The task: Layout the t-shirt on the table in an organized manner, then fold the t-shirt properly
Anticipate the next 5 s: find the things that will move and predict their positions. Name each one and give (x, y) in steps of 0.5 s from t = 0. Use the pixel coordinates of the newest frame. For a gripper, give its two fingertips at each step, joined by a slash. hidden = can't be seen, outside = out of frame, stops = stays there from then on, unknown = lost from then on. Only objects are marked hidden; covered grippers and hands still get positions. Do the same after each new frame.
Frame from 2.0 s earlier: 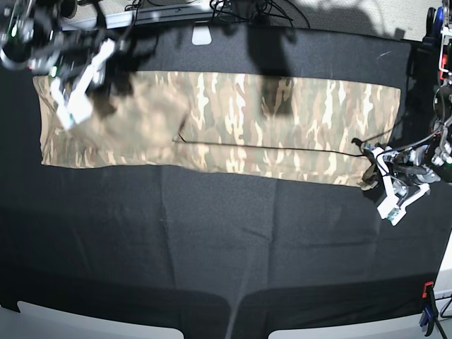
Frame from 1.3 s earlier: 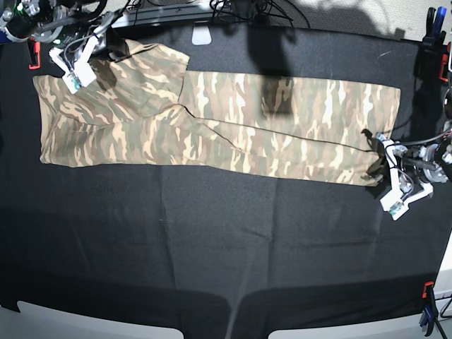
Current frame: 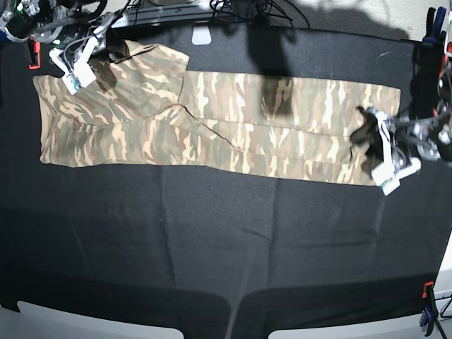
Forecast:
robot's left gripper: (359, 149)/(352, 140) (353, 150)/(351, 147) (369, 146)/(369, 146) (373, 140)/(373, 139) (371, 128)/(370, 128) (391, 150)/(380, 140) (366, 149)/(355, 139) (366, 149)/(355, 139) (386, 153)/(373, 144) (430, 171)/(416, 164) (375, 221)/(357, 214)
robot's right gripper: (122, 54)/(121, 55) (122, 54)/(121, 55) (107, 51)/(106, 51) (81, 55)/(80, 56) (80, 62)/(79, 63) (75, 96)/(74, 96) (70, 136)/(69, 136) (74, 162)/(73, 162) (81, 140)/(65, 141) (37, 144)/(21, 143) (84, 205)/(69, 205)

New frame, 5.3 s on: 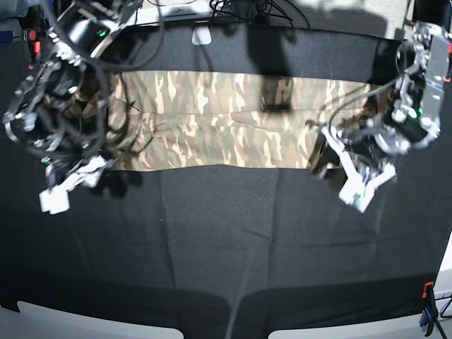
robot's left gripper: (329, 184)/(313, 174) (351, 146)/(337, 140) (363, 146)/(349, 139) (368, 147)/(354, 139) (368, 148)/(354, 140) (382, 165)/(366, 157) (401, 174)/(374, 158) (400, 179)/(373, 171) (402, 137)/(385, 139) (385, 131)/(374, 134) (376, 129)/(364, 132)
robot's right gripper: (118, 194)/(104, 194) (113, 146)/(98, 146) (76, 141)/(61, 141) (70, 134)/(56, 133) (66, 136)/(52, 135) (49, 171)/(32, 172) (65, 166)/(46, 169) (76, 134)/(58, 138) (81, 119)/(63, 124) stops

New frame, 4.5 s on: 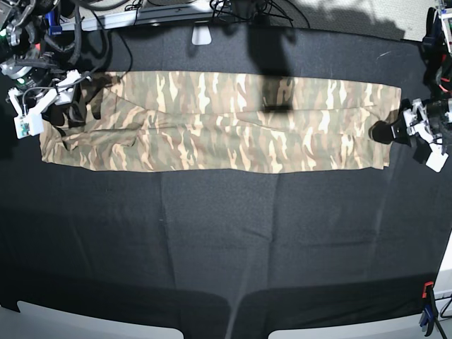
camouflage t-shirt: (215, 123) (215, 123) (215, 124) (220, 125) (233, 126) (246, 126) (222, 123) (211, 121) stops
robot's left gripper: (385, 131)/(374, 134) (376, 129)/(364, 132) (369, 126)/(359, 128) (374, 128)/(374, 128) (403, 137)/(402, 137) (389, 153)/(388, 153) (317, 140)/(315, 140) (277, 130)/(276, 130) (274, 132)/(263, 126) (220, 118)/(210, 107) (232, 129)/(218, 114)
robot's right gripper: (81, 120)/(63, 124) (82, 121)/(64, 125) (82, 123)/(63, 127) (82, 123)/(63, 127) (82, 123)/(64, 127) (82, 123)/(63, 127) (82, 123)/(64, 127) (82, 123)/(63, 128) (81, 124)/(63, 128) (81, 124)/(63, 128) (78, 108)/(52, 108)

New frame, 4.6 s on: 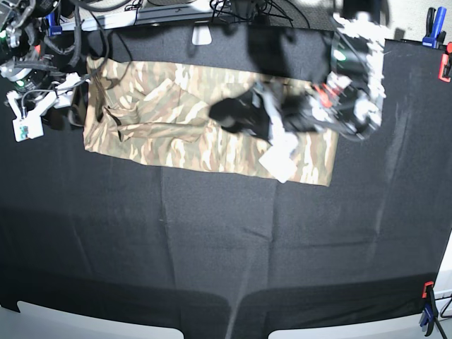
camouflage t-shirt: (210, 121) (210, 121) (210, 121) (210, 121) (210, 121) (210, 121) (210, 121) (210, 122) (213, 122) (181, 142) (146, 162)
robot's left gripper: (225, 124)/(215, 113) (232, 129)/(218, 115) (232, 130)/(218, 115) (239, 127)/(224, 112) (245, 141)/(229, 124) (269, 181)/(251, 163) (275, 185)/(256, 167) (275, 185)/(256, 167) (275, 185)/(256, 167) (275, 185)/(256, 167) (268, 168)/(249, 153)
robot's right gripper: (79, 123)/(61, 127) (76, 114)/(51, 114) (78, 112)/(53, 111) (84, 112)/(60, 112) (85, 115)/(61, 113) (99, 111)/(79, 109) (109, 123)/(93, 119) (125, 126)/(109, 123) (143, 121)/(134, 121) (91, 144)/(88, 144) (83, 199)/(81, 198)

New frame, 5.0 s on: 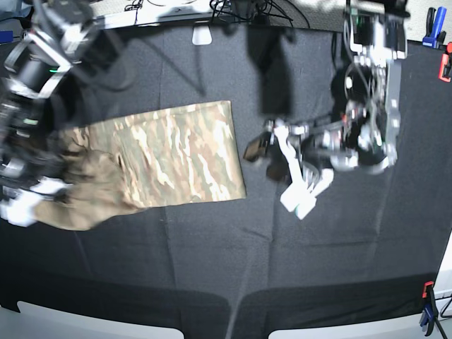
camouflage t-shirt: (146, 162) (161, 162) (175, 161) (181, 161) (181, 161) (181, 161) (181, 160) (181, 160) (181, 160) (182, 160) (188, 157)
robot's left gripper: (268, 168)/(249, 153) (275, 158)/(256, 143) (278, 158)/(258, 144) (286, 158)/(265, 145) (321, 158)/(299, 148) (328, 159)/(305, 149) (329, 157)/(306, 148) (283, 174)/(263, 159) (194, 127)/(177, 100) (211, 125)/(191, 105) (243, 148)/(222, 130)
robot's right gripper: (83, 199)/(81, 198) (156, 199)/(153, 199) (167, 184)/(164, 185) (189, 184)/(185, 186) (200, 186)/(196, 188) (244, 182)/(222, 191) (252, 224)/(230, 237) (141, 266)/(122, 268) (136, 246)/(122, 245) (153, 225)/(139, 224) (160, 205)/(146, 206)

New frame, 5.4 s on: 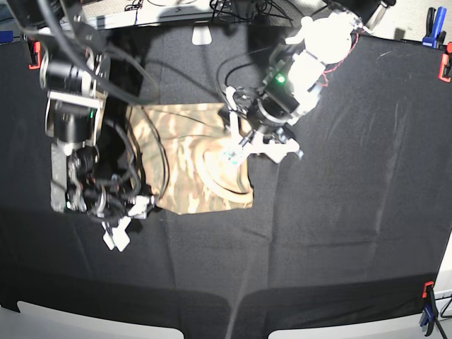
camouflage t-shirt: (193, 157) (214, 156) (231, 155) (238, 153) (244, 152) stops
robot's left gripper: (255, 154)/(234, 136) (302, 174)/(280, 161) (311, 210)/(289, 195) (334, 207)/(312, 193) (273, 214)/(251, 194) (227, 200)/(205, 175) (217, 173)/(197, 155) (221, 152)/(202, 135) (220, 187)/(197, 169) (259, 186)/(234, 164) (330, 141)/(304, 125)
robot's right gripper: (162, 198)/(147, 199) (165, 167)/(150, 171) (187, 129)/(171, 137) (202, 131)/(186, 140) (158, 137)/(141, 142) (84, 142)/(68, 143) (80, 141)/(63, 142) (81, 142)/(64, 143) (81, 143)/(65, 144) (86, 141)/(69, 142) (80, 75)/(62, 80)

